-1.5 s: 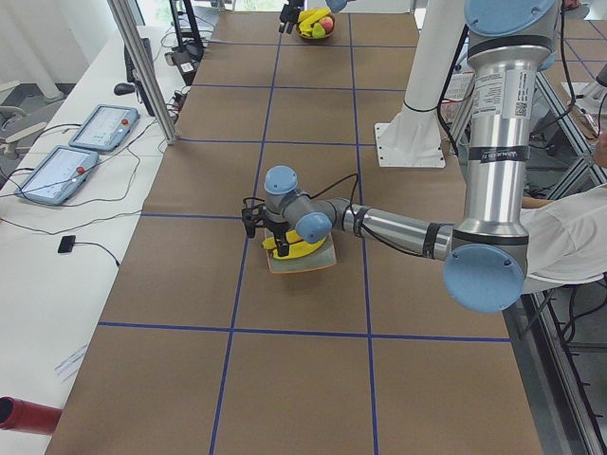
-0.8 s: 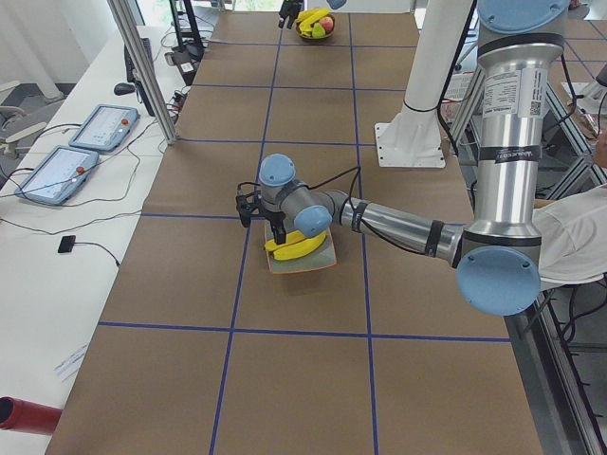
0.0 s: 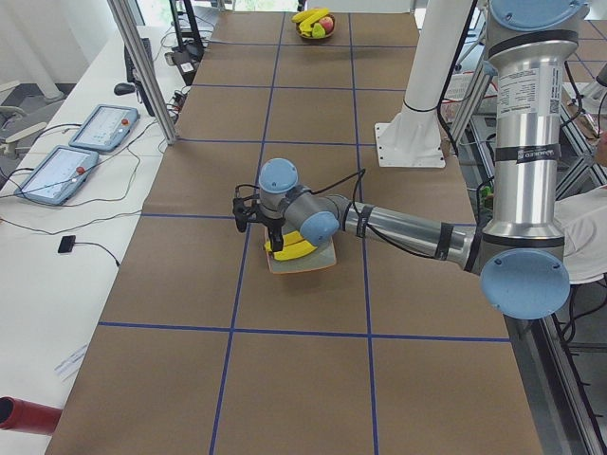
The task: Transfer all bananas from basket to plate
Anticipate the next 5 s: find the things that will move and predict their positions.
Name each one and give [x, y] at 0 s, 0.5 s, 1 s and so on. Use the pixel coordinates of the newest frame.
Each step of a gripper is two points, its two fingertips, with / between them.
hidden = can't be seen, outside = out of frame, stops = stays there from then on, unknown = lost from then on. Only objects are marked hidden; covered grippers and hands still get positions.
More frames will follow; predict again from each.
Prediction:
bright yellow banana: [314, 17] [314, 17] [314, 17] [314, 17] [314, 17] [314, 17] [313, 17] [311, 17] [309, 15] [303, 8] [291, 9]
robot's left gripper: [274, 247]/[269, 220] [274, 247]/[269, 220] [274, 247]/[269, 220] [274, 245]/[269, 218] [275, 245]/[270, 218] [274, 243]/[270, 216] [274, 241]/[270, 214] [275, 241]/[270, 214] [275, 241]/[270, 214] [275, 241]/[270, 214] [269, 224]/[262, 198]
robot's right gripper: [299, 12]/[303, 7] [312, 8]/outside [324, 9]/outside [329, 15]/[320, 4] [328, 17]/[320, 9] [328, 17]/[320, 10] [328, 17]/[321, 11] [327, 17]/[320, 11] [323, 14]/[318, 9] [319, 4]/outside [309, 6]/[304, 1]

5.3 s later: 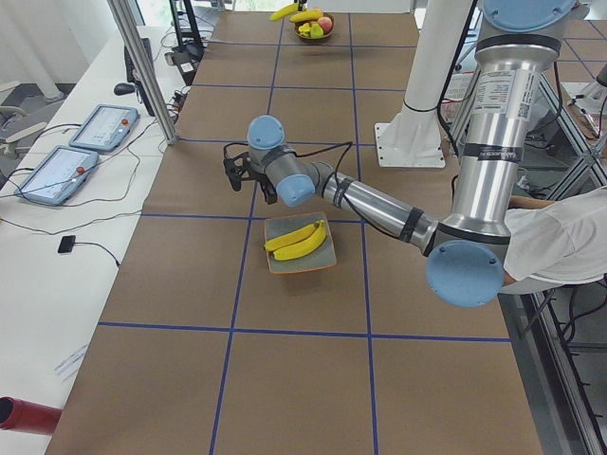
bright yellow banana: [284, 11] [281, 28] [282, 45] [292, 59] [295, 64] [294, 65] [293, 65] [292, 65] [289, 65] [286, 65] [283, 65]
robot's left gripper: [268, 200]/[258, 174] [266, 162]/[255, 139] [271, 125]/[257, 105] [276, 101]/[263, 82] [282, 93]/[269, 74] [285, 90]/[271, 71] [286, 85]/[271, 66] [283, 80]/[268, 61] [277, 79]/[261, 61] [276, 78]/[262, 61] [274, 74]/[265, 64]
robot's right gripper: [301, 11]/[297, 8] [291, 29]/[287, 27] [292, 45]/[290, 44] [300, 61]/[298, 61] [297, 65]/[295, 65] [298, 69]/[295, 69] [298, 68]/[296, 69] [297, 66]/[295, 67] [298, 63]/[296, 66] [295, 62]/[293, 64] [293, 61]/[291, 64]

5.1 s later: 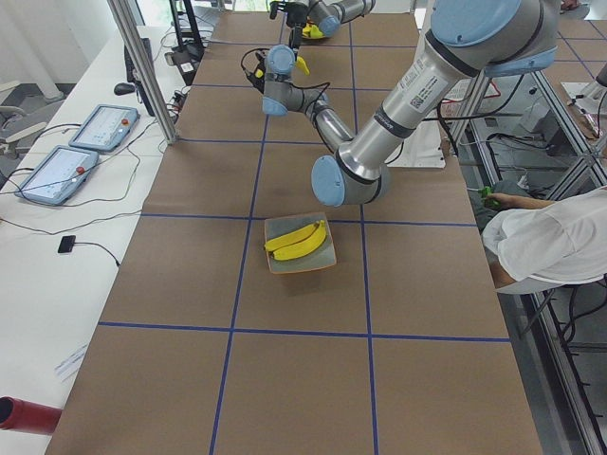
bright yellow banana: [283, 64] [286, 69] [289, 73] [289, 95] [285, 136] [284, 185] [283, 233] [287, 253] [295, 254] [302, 256] [303, 256]
robot's left gripper: [273, 73]/[266, 65] [274, 73]/[266, 64] [276, 76]/[269, 68] [278, 102]/[270, 94] [268, 154]/[260, 144] [267, 209]/[258, 199] [267, 239]/[256, 231] [286, 254]/[275, 248] [299, 260]/[288, 253] stops
robot's right gripper: [293, 61]/[291, 64] [293, 59]/[290, 63] [294, 55]/[290, 61] [293, 53]/[289, 59] [286, 50]/[285, 54] [284, 50]/[284, 53] stops

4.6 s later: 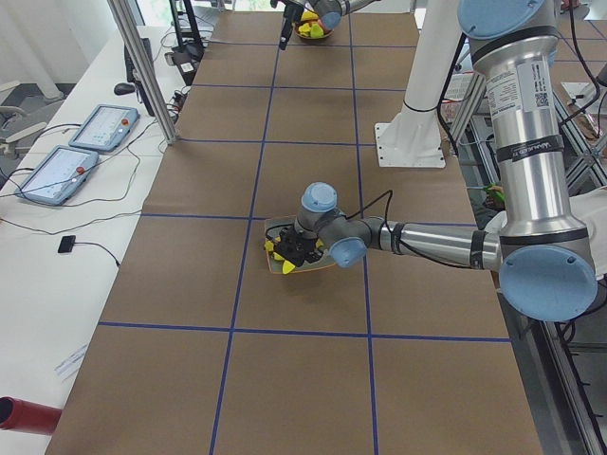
robot's left gripper: [300, 261]/[290, 254] [301, 264]/[291, 255] [303, 262]/[289, 251] [304, 245]/[283, 225] [295, 237]/[278, 213] [292, 234]/[275, 210] stops
robot's right gripper: [281, 48]/[282, 50] [281, 48]/[282, 50] [282, 46]/[283, 48] [281, 40]/[283, 42] [288, 27]/[291, 25] [301, 13]/[303, 8] [311, 11]/[311, 1] [313, 10]/outside [313, 19]/[312, 6] stops

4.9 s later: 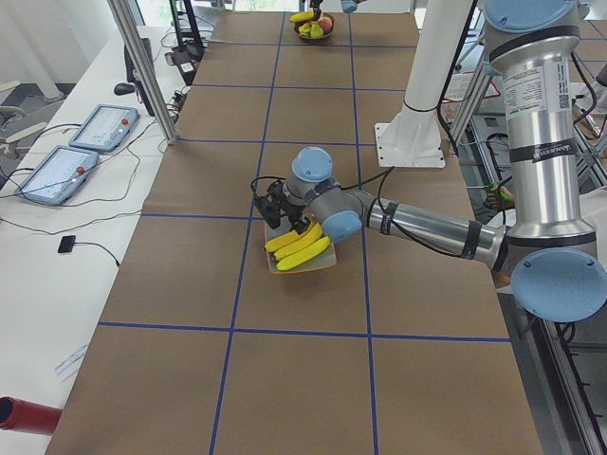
curved golden banana: [305, 15] [305, 15] [305, 15] [302, 14] [295, 12] [288, 9] [288, 23] [290, 43] [292, 63] [294, 70] [294, 70]
robot's left gripper: [291, 229]/[274, 205] [291, 230]/[275, 205] [292, 228]/[275, 203] [293, 225]/[276, 200] [292, 222]/[275, 198] [271, 200]/[254, 178] [257, 165]/[239, 144] [261, 136]/[243, 116] [269, 122]/[253, 102] [280, 105]/[265, 85] [289, 90]/[277, 69]
robot's right gripper: [315, 21]/[312, 8] [314, 21]/[312, 11] [316, 21]/[314, 14] [312, 16]/[310, 10] [308, 3]/outside [300, 8]/[298, 3] [289, 24]/[287, 22] [289, 43]/[287, 42] [297, 64]/[296, 64] [295, 70]/[294, 70] [296, 73]/[295, 73]

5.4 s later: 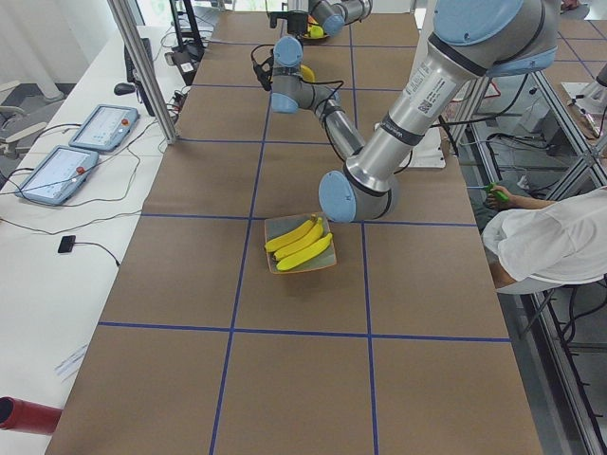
curved golden banana: [295, 71] [297, 70] [299, 70] [301, 70] [303, 72] [304, 74] hidden hidden [288, 180] [291, 188] [296, 199]
robot's left gripper: [289, 85]/[278, 63] [288, 84]/[277, 62] [285, 82]/[275, 63] [284, 80]/[276, 66] [284, 78]/[278, 68] [286, 84]/[280, 75] [268, 122]/[260, 113] [264, 162]/[256, 153] [273, 186]/[264, 178] [280, 200]/[272, 192] [282, 210]/[276, 203]
robot's right gripper: [297, 71]/[296, 73] [298, 70]/[297, 72] [300, 69]/[299, 71] [302, 68]/[301, 70] [302, 66]/[300, 70] [299, 59]/[297, 64] [289, 52]/[289, 56] [282, 51]/[284, 53] stops

